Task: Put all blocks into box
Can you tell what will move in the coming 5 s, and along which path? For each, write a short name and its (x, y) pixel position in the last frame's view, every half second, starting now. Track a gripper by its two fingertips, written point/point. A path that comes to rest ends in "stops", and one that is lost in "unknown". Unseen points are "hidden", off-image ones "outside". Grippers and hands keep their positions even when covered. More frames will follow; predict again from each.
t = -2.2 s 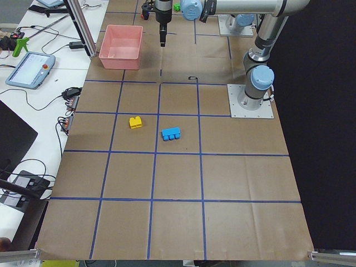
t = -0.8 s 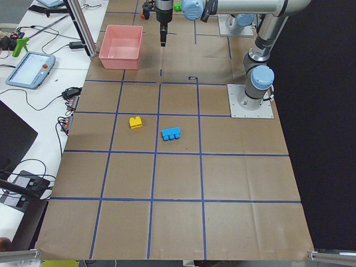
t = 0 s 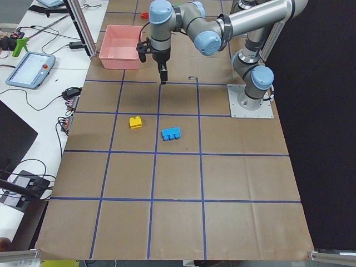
blue block: (171, 134) (171, 134) (171, 134) (171, 134) (171, 134) (171, 134) (171, 134) (171, 134) (162, 122) (142, 93) (124, 64)
robot's left gripper: (165, 92)/(162, 77) (171, 120)/(167, 104) (172, 130)/(169, 114) (169, 137)/(166, 122) (167, 140)/(164, 126) (169, 142)/(166, 128) (169, 141)/(167, 129) (168, 139)/(166, 130) (154, 123)/(154, 114) (131, 93)/(133, 84) (117, 63)/(120, 55)
robot's right gripper: outside outside outside outside (177, 2)/outside (178, 6)/(175, 1) (179, 8)/(176, 3) (180, 10)/(177, 5) (181, 10)/(178, 5) (180, 9)/(178, 6) (177, 4)/(175, 1)

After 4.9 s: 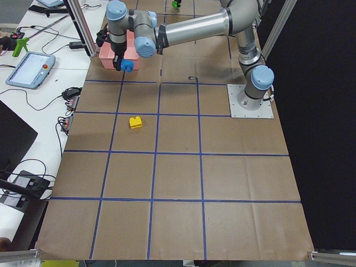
blue block: (124, 65) (123, 57) (123, 48) (123, 48) (125, 53) (126, 59) stops
green block: (176, 4) hidden hidden hidden hidden hidden hidden (116, 29) (115, 34) (113, 43) (112, 52)
robot's left gripper: (118, 68)/(121, 60) (117, 51)/(118, 43) (118, 51)/(119, 44) (118, 49)/(118, 39) (115, 41)/(116, 30) (112, 55)/(114, 43) (111, 88)/(112, 75) (122, 111)/(121, 97) (130, 121)/(129, 108) (134, 127)/(132, 114) (135, 128)/(133, 116)
robot's right gripper: (178, 6)/(176, 3) outside outside outside outside (135, 4)/(133, 1) (124, 22)/(122, 20) (118, 31)/(117, 28) (118, 30)/(115, 26) (125, 17)/(122, 13) outside

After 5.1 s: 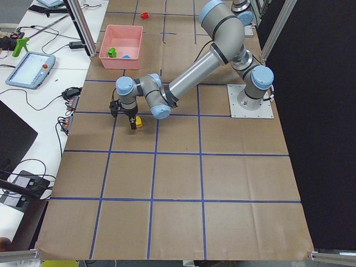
yellow block: (136, 122) (135, 122) (134, 122) (132, 114) (126, 84) (120, 53) stops
red block: (145, 16) (145, 16) (145, 16) (145, 16) hidden hidden hidden hidden hidden hidden (136, 1)
robot's left gripper: (135, 129)/(133, 116) (136, 129)/(134, 118) (135, 128)/(134, 119) (128, 122)/(128, 113) (116, 95)/(117, 87) (117, 59)/(117, 52) (119, 47)/(118, 40) (119, 50)/(118, 42) (119, 46)/(118, 36) (125, 40)/(126, 29) (149, 35)/(150, 24)
robot's right gripper: outside (148, 0)/outside (151, 7)/outside (151, 11)/(150, 3) (147, 15)/(146, 8) (144, 17)/(142, 11) (146, 18)/(144, 11) (148, 19)/(146, 12) (147, 19)/(146, 13) (147, 16)/(146, 14) (143, 6)/(142, 3)

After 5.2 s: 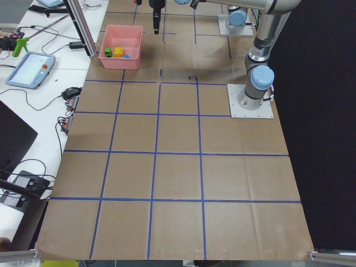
red block: (136, 1) (126, 14) (121, 16) (117, 18) (115, 24) (119, 39) (121, 45) stops
robot's left gripper: (160, 36)/(161, 25) (163, 42)/(165, 31) (161, 46)/(162, 35) stops
robot's right gripper: (139, 3)/(138, 1) (130, 16)/(130, 13) (125, 30)/(125, 28) (117, 27)/(117, 22) (117, 27)/(117, 21) (117, 22)/(117, 15) (130, 9)/(129, 2) outside outside stops

